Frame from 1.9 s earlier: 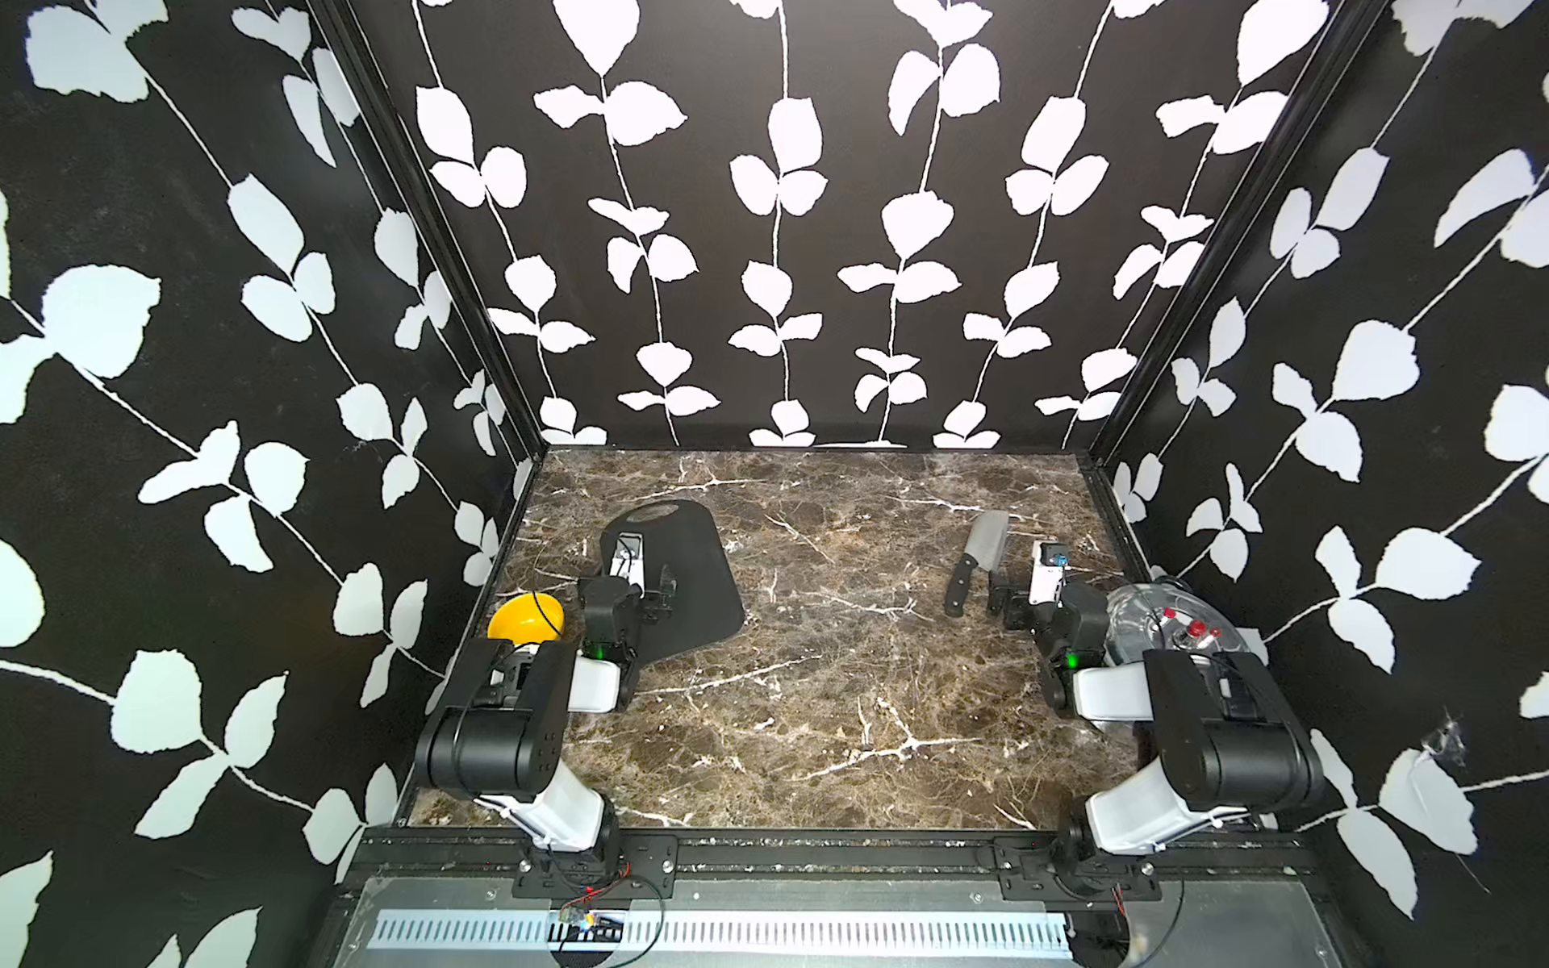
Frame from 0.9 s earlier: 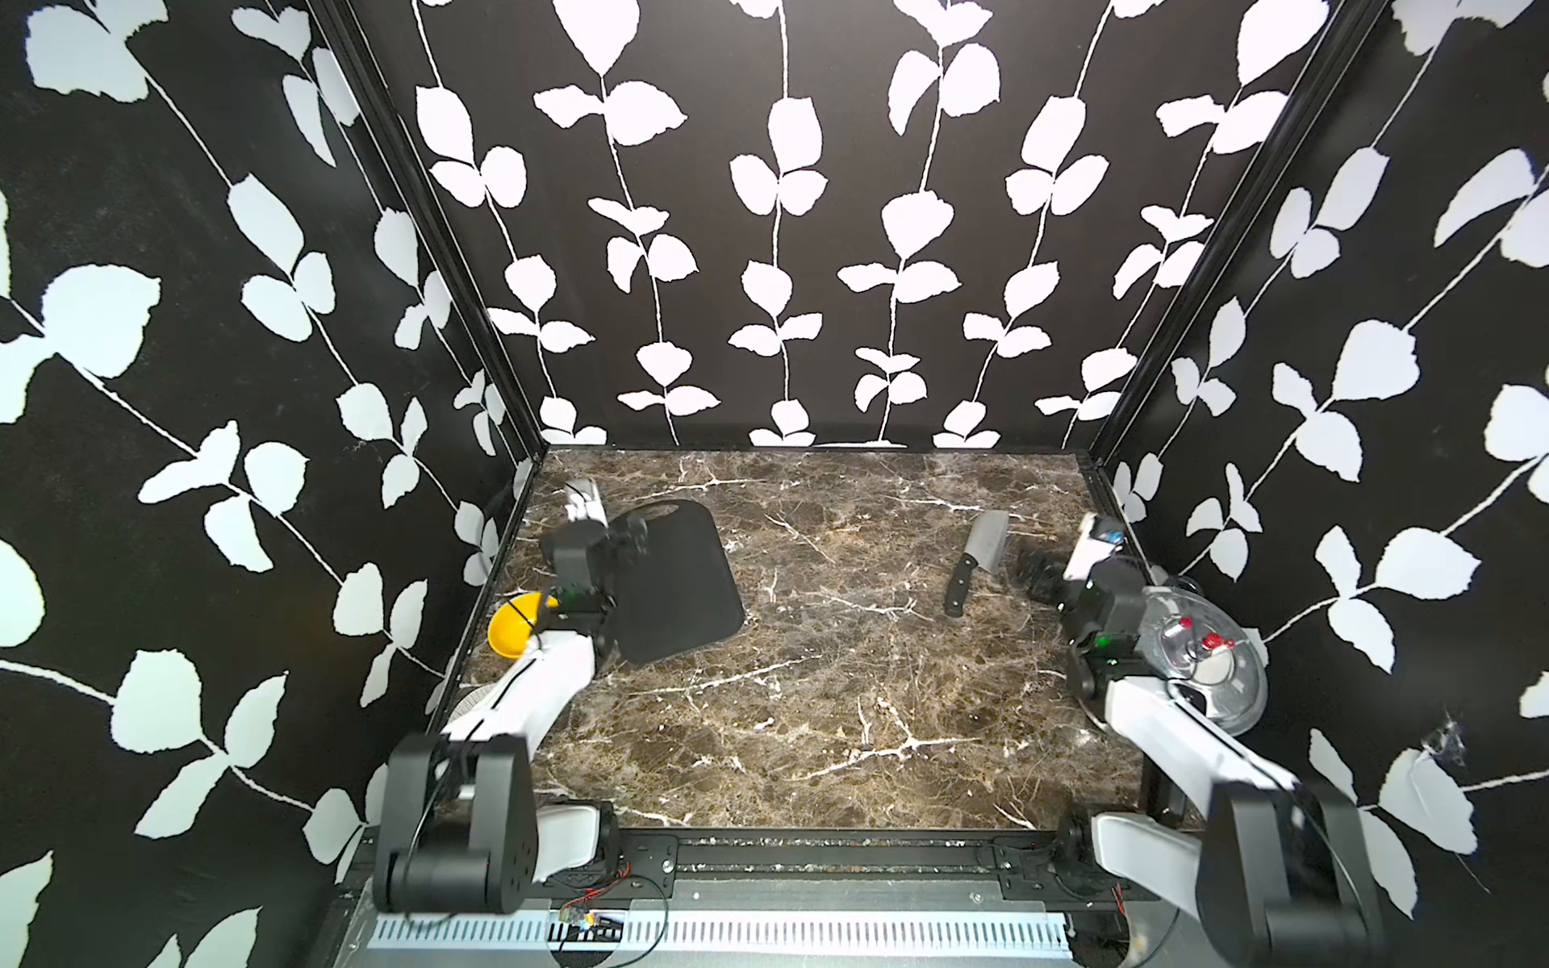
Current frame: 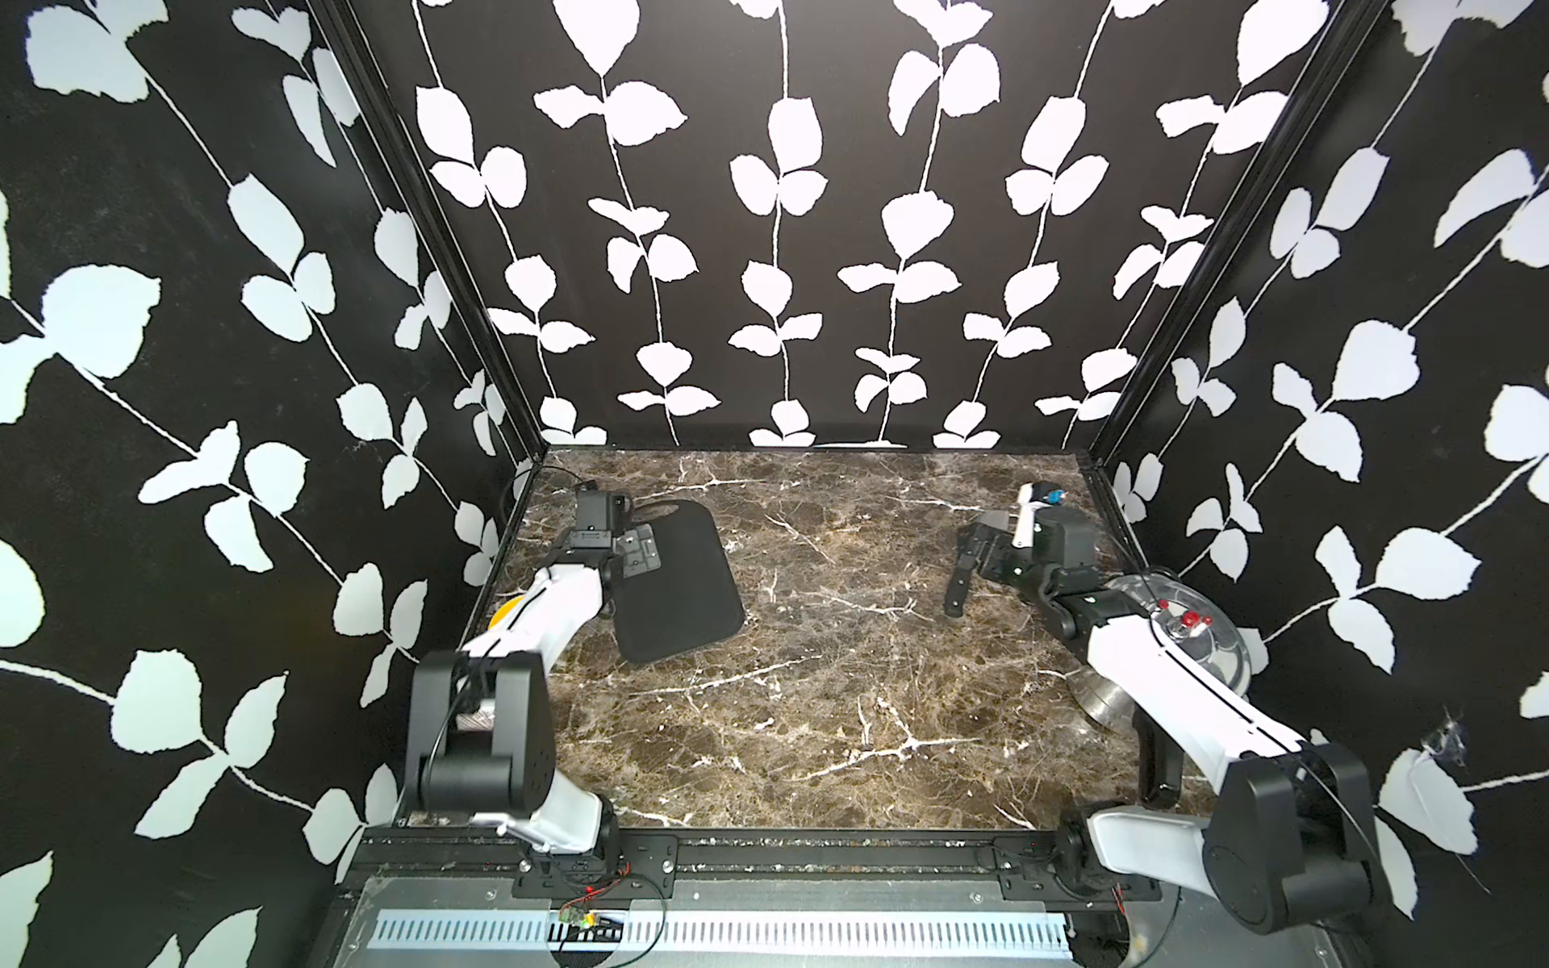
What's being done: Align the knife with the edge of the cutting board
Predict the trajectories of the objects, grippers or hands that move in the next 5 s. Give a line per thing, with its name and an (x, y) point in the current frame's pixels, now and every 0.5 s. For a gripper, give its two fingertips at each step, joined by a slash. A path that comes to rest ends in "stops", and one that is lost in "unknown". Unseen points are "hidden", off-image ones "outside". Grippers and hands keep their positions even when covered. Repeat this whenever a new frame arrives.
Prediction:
black cutting board: (670, 581) (670, 581) (735, 577) (750, 582) (750, 582) (754, 589) (780, 607) (784, 612) stops
left gripper: (581, 566)/(627, 561) (601, 574)/(627, 572) (692, 607)/(712, 596) (709, 552)/(741, 546) (693, 544)/(723, 539) (677, 568)/(704, 561) (698, 609)/(729, 602) (702, 617)/(733, 607) (702, 612)/(733, 606) (693, 587)/(732, 588) (679, 579)/(723, 582)
right gripper: (985, 561)/(1031, 576) (957, 559)/(1003, 570) (945, 561)/(989, 571) (917, 576)/(956, 584) (851, 611)/(870, 597) (829, 623)/(839, 599) (857, 624)/(865, 600) (862, 626)/(869, 602) (871, 622)/(881, 602) (919, 586)/(946, 587) (947, 570)/(982, 582)

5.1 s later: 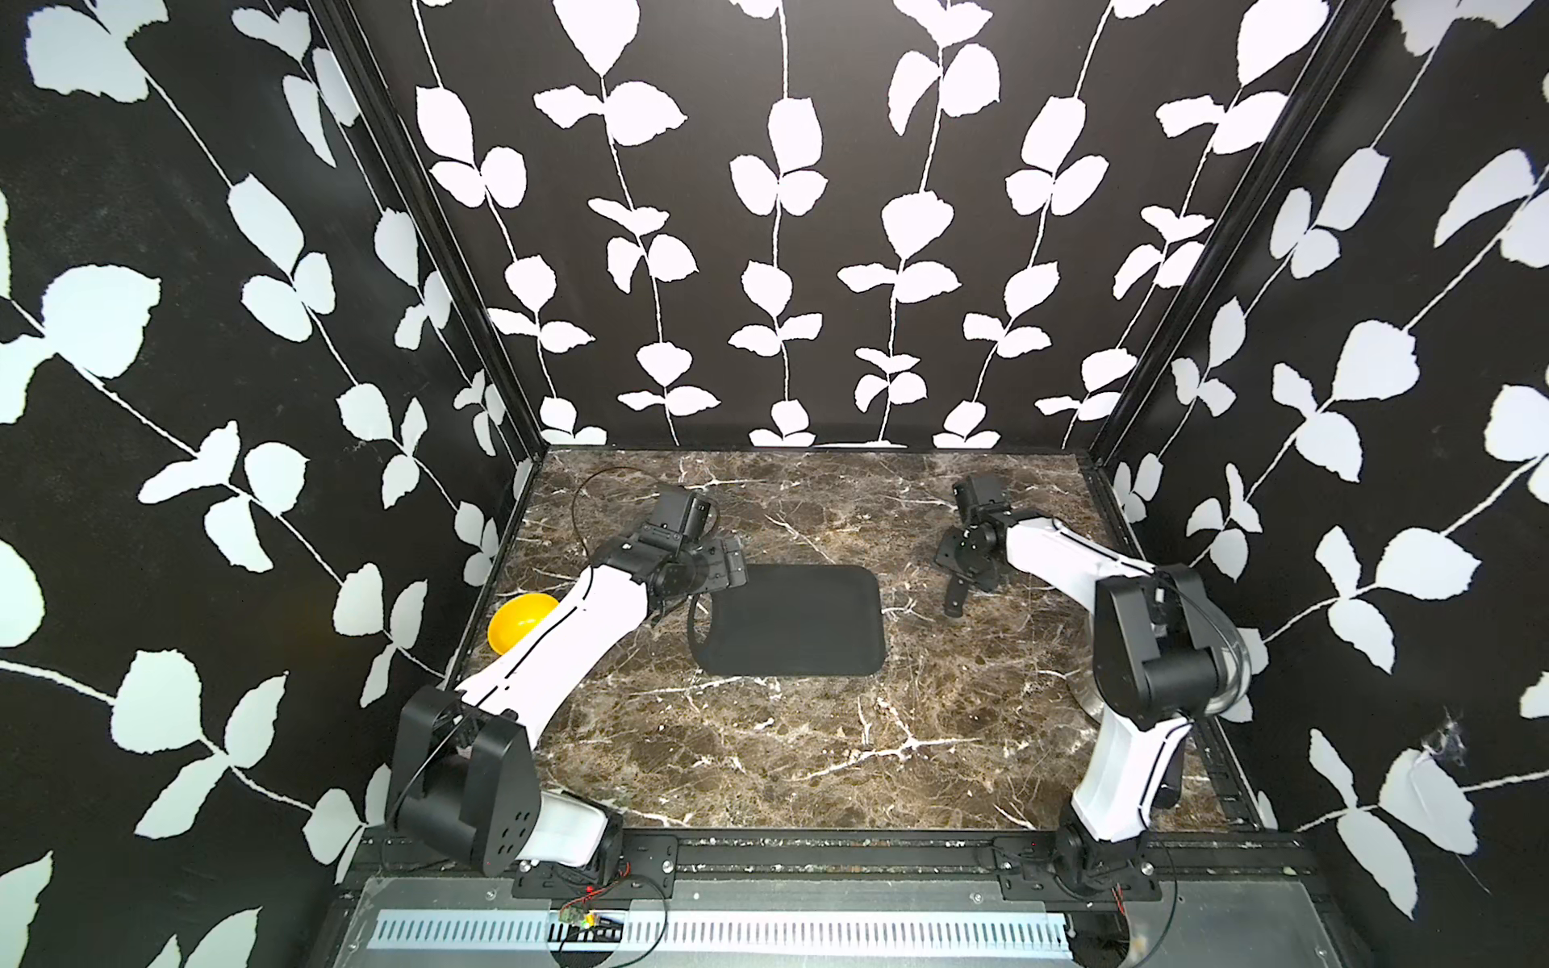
black-handled knife: (975, 559) (973, 557) (971, 560) (950, 563) (888, 579) (852, 621) (854, 649) stops
left gripper: (675, 581)/(719, 583) (673, 584)/(716, 586) (672, 586)/(716, 589) (669, 589)/(712, 591) (660, 596)/(704, 598) (647, 612)/(692, 614) stops
right gripper: (949, 571)/(983, 583) (957, 574)/(973, 579) (957, 577)/(973, 582) (935, 585)/(952, 589) (871, 609)/(891, 612) (835, 654)/(854, 656) (840, 682)/(859, 685) stops

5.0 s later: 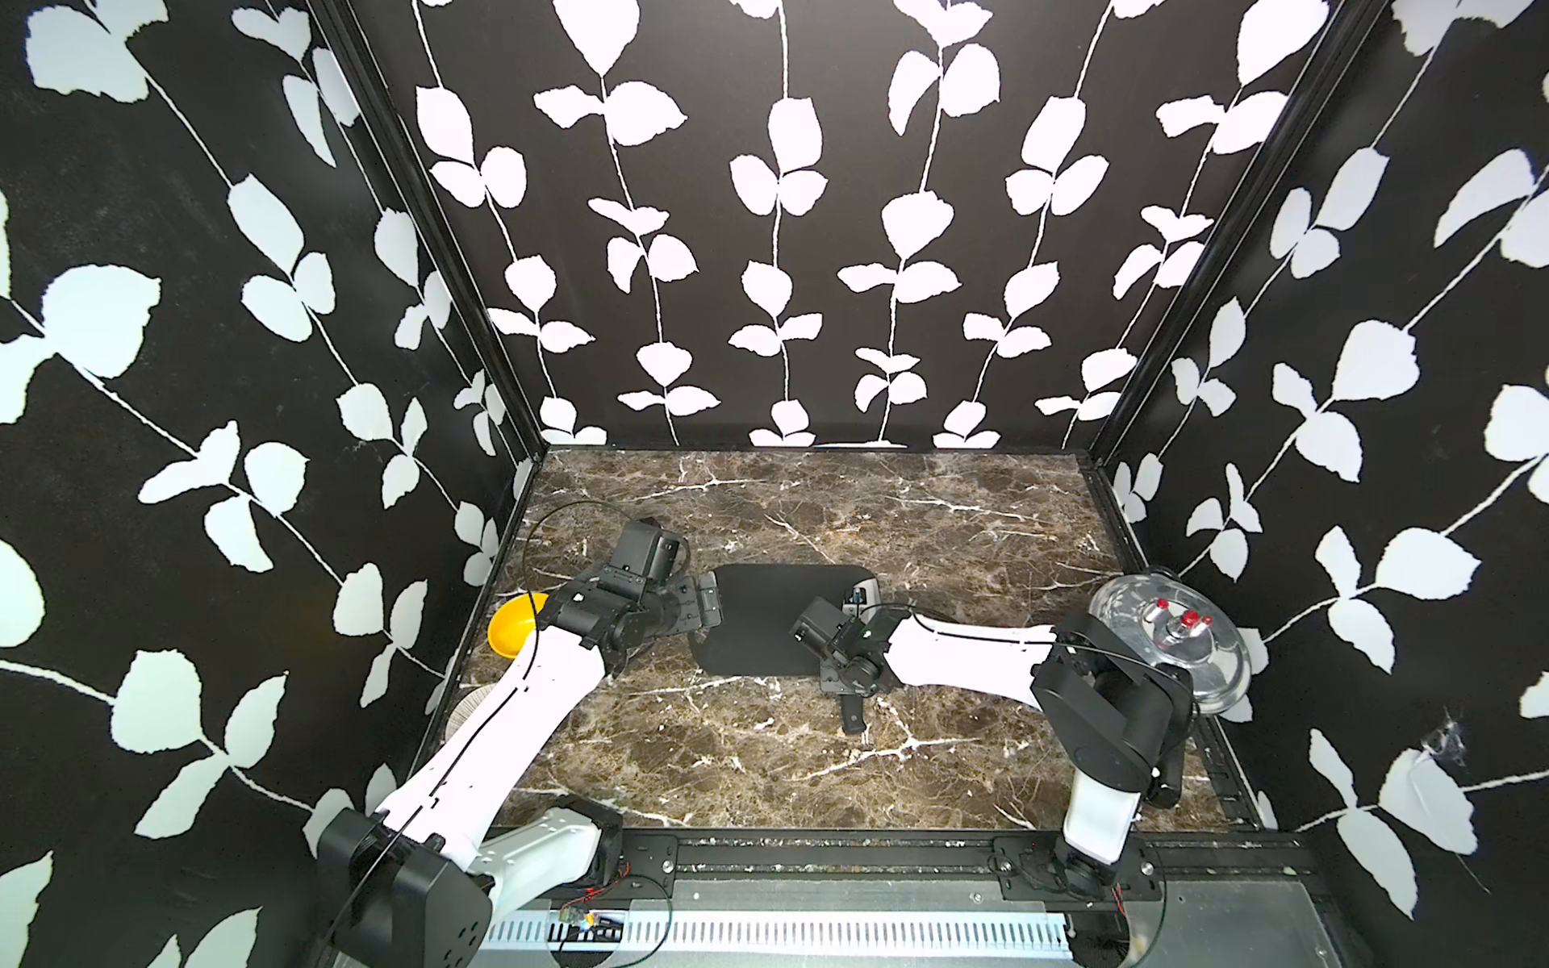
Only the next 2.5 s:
left gripper: (646, 615)/(692, 617) (646, 615)/(692, 617) (649, 610)/(695, 612) (640, 597)/(687, 600) (631, 585)/(680, 587) (620, 588)/(673, 590)
right gripper: (845, 685)/(864, 685) (840, 682)/(871, 685) (840, 663)/(883, 668) (897, 643)/(944, 647) (953, 622)/(1004, 625) (995, 600)/(1048, 603)

